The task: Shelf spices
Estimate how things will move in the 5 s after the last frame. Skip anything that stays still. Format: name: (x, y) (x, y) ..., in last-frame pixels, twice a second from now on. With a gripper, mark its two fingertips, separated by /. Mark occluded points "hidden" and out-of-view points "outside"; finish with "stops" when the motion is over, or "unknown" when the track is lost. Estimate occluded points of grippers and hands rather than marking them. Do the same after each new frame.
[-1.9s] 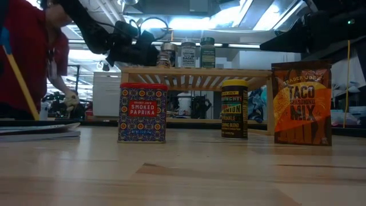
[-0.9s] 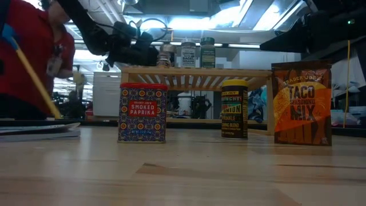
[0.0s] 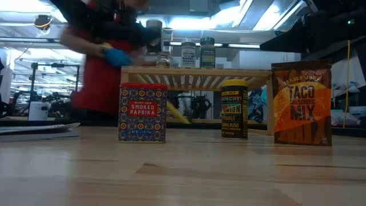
gold-lidded spice jar: (154, 37) (140, 23) (133, 16) (130, 14) (132, 41) (150, 63) (162, 81) (162, 98) (161, 102) stops
robot's left gripper: (159, 38)/(159, 34) (145, 25)/(146, 19) (138, 21)/(139, 14) (138, 23)/(140, 13) (142, 48)/(145, 36) (156, 72)/(162, 62) (167, 89)/(173, 81) (167, 103)/(174, 98) (166, 108)/(172, 105) stops

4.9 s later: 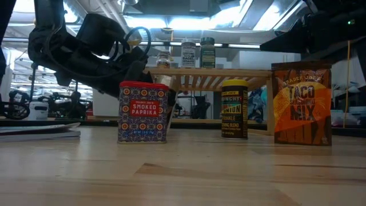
robot's left gripper: (168, 107)/(173, 103) (167, 109)/(173, 104) (168, 109)/(173, 104) (168, 108)/(172, 105) (168, 108)/(173, 104) (170, 100)/(177, 95) (172, 89)/(179, 85) (170, 68)/(177, 62) (151, 26)/(151, 16) (135, 13)/(132, 1) (120, 13)/(116, 4)
robot's right gripper: (261, 42)/(262, 42) (261, 42)/(262, 42) (261, 42)/(262, 42) (261, 42)/(262, 42) (261, 42)/(262, 42) (261, 42)/(262, 42) (261, 42)/(262, 42) (261, 42)/(262, 42) (261, 42)/(262, 42) (261, 42)/(262, 42) outside/(258, 3)

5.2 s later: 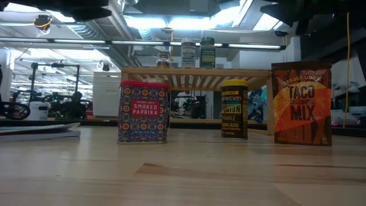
robot's left gripper: (112, 13)/(109, 5) (100, 10)/outside (100, 12)/outside (100, 12)/outside (100, 12)/outside (100, 12)/outside (100, 12)/outside (100, 12)/outside (100, 14)/(96, 1) (98, 29)/(92, 21) (96, 36)/(89, 31)
robot's right gripper: outside/(262, 3) outside/(253, 10) (225, 28)/(228, 32) (224, 26)/(227, 30) (225, 33)/(227, 36) (217, 40)/(221, 47) (211, 43)/(214, 52) (207, 44)/(207, 54) (205, 46)/(206, 55) stops

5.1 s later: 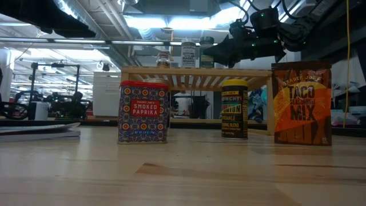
green spice jar: (207, 53) (207, 53) (207, 53) (210, 49) (217, 41) (234, 30) (265, 29) (286, 52) (285, 66) (285, 73) (285, 83)
robot's right gripper: (205, 48)/(205, 53) (205, 48)/(206, 54) (205, 48)/(206, 54) (205, 48)/(206, 54) (209, 35)/(209, 41) (232, 20)/(230, 29) (271, 7)/(265, 19) (288, 33)/(281, 48) (287, 51)/(279, 64) (286, 63)/(281, 73) (286, 76)/(283, 84)

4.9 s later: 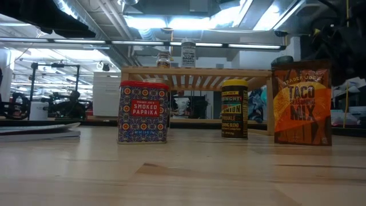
green spice jar: (287, 84) (280, 82) (274, 85) (272, 94) (275, 109) stops
robot's right gripper: (287, 72)/(284, 82) (278, 72)/(275, 80) (270, 75)/(269, 82) (267, 84)/(267, 89) (269, 92)/(270, 96) (268, 89)/(269, 94) (269, 80)/(268, 87) (268, 67)/(267, 75) (265, 31)/(265, 42) (231, 18)/(233, 26) (201, 38)/(202, 45)

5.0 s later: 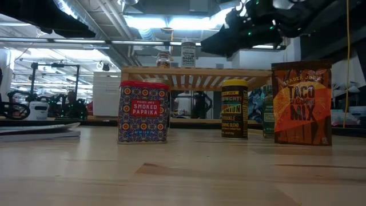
white bagel seasoning jar: (188, 53) (188, 53) (188, 53) (188, 53) (188, 53) (188, 53) (188, 53) (188, 53) (189, 43) (189, 30) (203, 22)
robot's right gripper: (201, 38)/(202, 45) (199, 40)/(200, 47) (199, 38)/(201, 49) (191, 39)/(191, 51) (186, 43)/(187, 56) (186, 46)/(187, 58) (186, 49)/(187, 56) (186, 48)/(187, 56) (188, 33)/(188, 41) (187, 19)/(188, 29) (200, 11)/(203, 21)

